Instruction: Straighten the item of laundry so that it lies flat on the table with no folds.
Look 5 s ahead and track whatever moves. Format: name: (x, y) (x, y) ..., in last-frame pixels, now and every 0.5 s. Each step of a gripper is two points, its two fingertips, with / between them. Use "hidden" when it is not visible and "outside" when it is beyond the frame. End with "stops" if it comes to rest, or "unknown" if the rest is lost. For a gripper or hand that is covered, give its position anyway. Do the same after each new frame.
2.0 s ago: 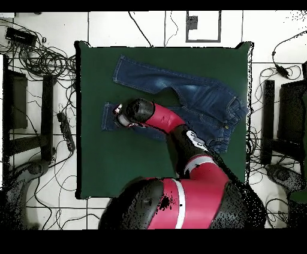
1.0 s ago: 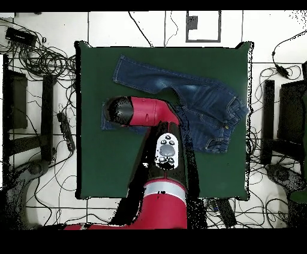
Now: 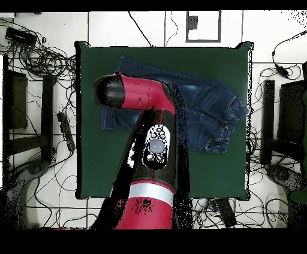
gripper: (131, 82)/(131, 82) (121, 89)/(121, 89) (125, 101)/(125, 101) (125, 103)/(125, 103) (123, 104)/(123, 104) (116, 105)/(116, 105) (114, 102)/(114, 102) (112, 103)/(112, 103) (104, 108)/(104, 108) (100, 115)/(100, 115) (109, 118)/(109, 118)

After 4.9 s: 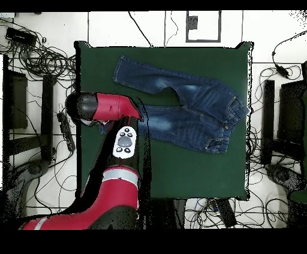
blue denim jeans: (179, 108) (179, 108) (179, 108) (179, 108) (179, 108) (179, 108) (178, 108) (178, 108) (178, 108) (176, 107) (173, 107)
gripper: (104, 117)/(104, 117) (112, 117)/(112, 117) (114, 115)/(114, 115) (114, 115)/(114, 115) (112, 115)/(112, 115) (108, 115)/(108, 115) (100, 117)/(100, 117) (99, 117)/(99, 117) (98, 116)/(98, 116) (95, 113)/(95, 113) (92, 110)/(92, 110)

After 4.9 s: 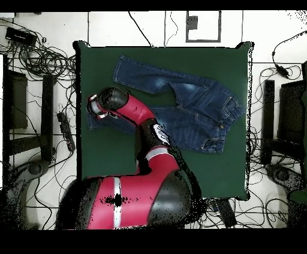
gripper: (92, 110)/(92, 110) (97, 113)/(97, 113) (111, 112)/(111, 112) (120, 101)/(120, 101) (146, 87)/(146, 87) (152, 79)/(152, 79) (141, 77)/(141, 77) (130, 72)/(130, 72) (124, 66)/(124, 66) (124, 67)/(124, 67) (125, 71)/(125, 71)

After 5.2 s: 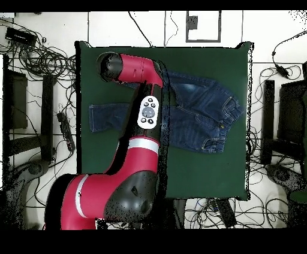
gripper: (126, 73)/(126, 73) (129, 74)/(129, 74) (128, 74)/(128, 74) (123, 76)/(123, 76) (118, 77)/(118, 77) (107, 76)/(107, 76) (100, 75)/(100, 75) (101, 82)/(101, 82) (118, 86)/(118, 86) (137, 76)/(137, 76) (147, 74)/(147, 74)

